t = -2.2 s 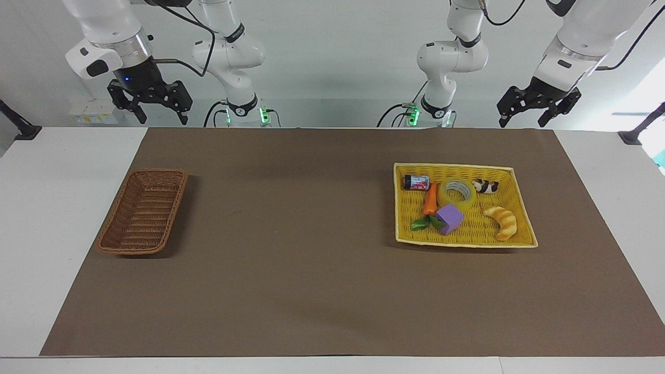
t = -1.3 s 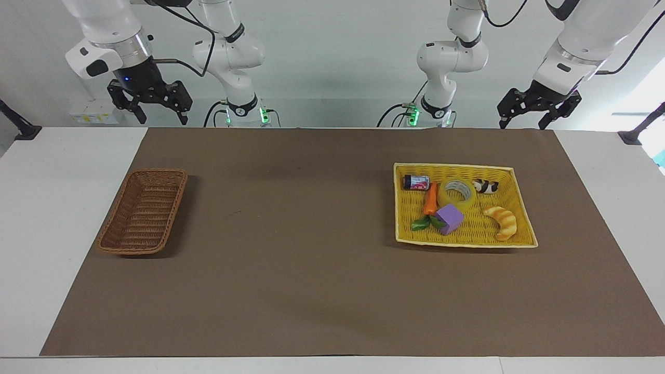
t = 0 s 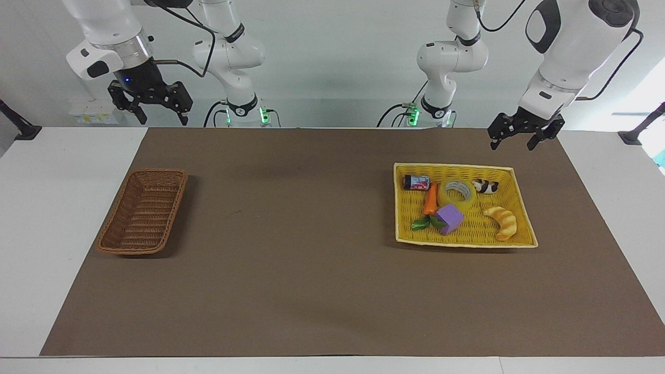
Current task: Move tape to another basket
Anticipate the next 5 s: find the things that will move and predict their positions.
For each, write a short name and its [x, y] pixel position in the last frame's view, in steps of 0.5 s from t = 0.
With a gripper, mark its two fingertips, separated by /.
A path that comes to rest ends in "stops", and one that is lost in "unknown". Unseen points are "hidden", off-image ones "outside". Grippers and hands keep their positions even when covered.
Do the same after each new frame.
yellow tape roll: [457, 194] [457, 194] [457, 194] [457, 194] [456, 194] [456, 191] [475, 181] [475, 170] [433, 163] [403, 157] [368, 144]
robot's left gripper: [495, 147]/[529, 147] [481, 159]/[513, 159] [465, 169]/[495, 171] [458, 185]/[486, 192] [459, 198]/[471, 202] [467, 196]/[474, 198] [495, 181]/[502, 182] [493, 175]/[500, 174] [437, 165]/[444, 163] [388, 152]/[395, 151] [354, 140]/[361, 140]
robot's right gripper: [145, 121]/[184, 122] [145, 121]/[184, 122] [145, 122]/[184, 122] [146, 122]/[184, 122] [146, 122]/[184, 123] [147, 122]/[185, 123] [150, 121]/[188, 122] [189, 131]/[223, 124] [262, 134]/[291, 124] [303, 142]/[327, 131] [313, 144]/[336, 132]

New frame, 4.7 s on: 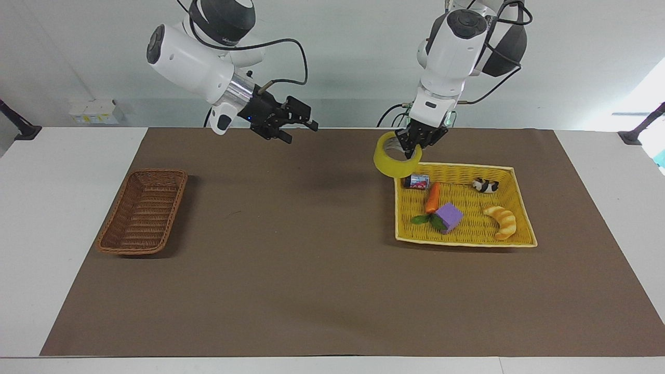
yellow tape roll: [397, 155] [345, 136] [320, 133] [316, 132] [230, 137] [174, 167] [146, 190] [146, 199] [147, 202] [146, 205] [143, 209]
robot's left gripper: [368, 144]/[375, 143] [346, 138]/[353, 138] [332, 136]/[345, 138] [352, 115]/[379, 120] [419, 124]/[441, 125] [481, 135]/[510, 135] [510, 125]/[543, 123] [504, 137]/[540, 139] [507, 134]/[543, 136] stops
robot's right gripper: [313, 144]/[336, 132] [312, 143]/[334, 131] [312, 140]/[319, 136] [283, 136]/[284, 135] [205, 145]/[205, 145] [156, 174]/[156, 173] [143, 195]/[143, 195] [143, 206]/[144, 206] [144, 206]/[144, 206] [138, 208]/[149, 205] [111, 210]/[131, 203]

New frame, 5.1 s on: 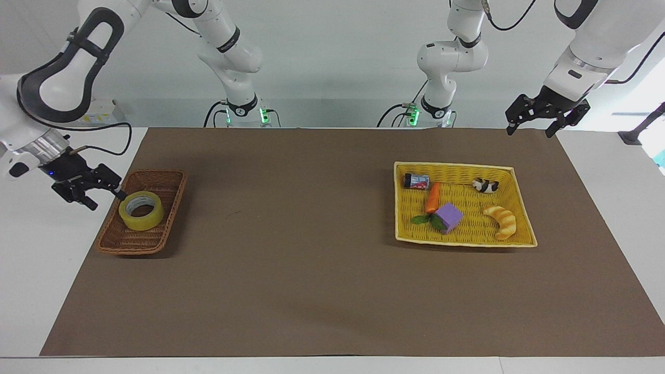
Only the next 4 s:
robot's right gripper: [102, 209]/[125, 201] [99, 201]/[134, 195] [145, 176]/[180, 178] [168, 157]/[203, 160] [159, 121]/[196, 125] [156, 121]/[194, 124] [152, 109]/[191, 112] [144, 110]/[182, 113] [147, 111]/[185, 112]

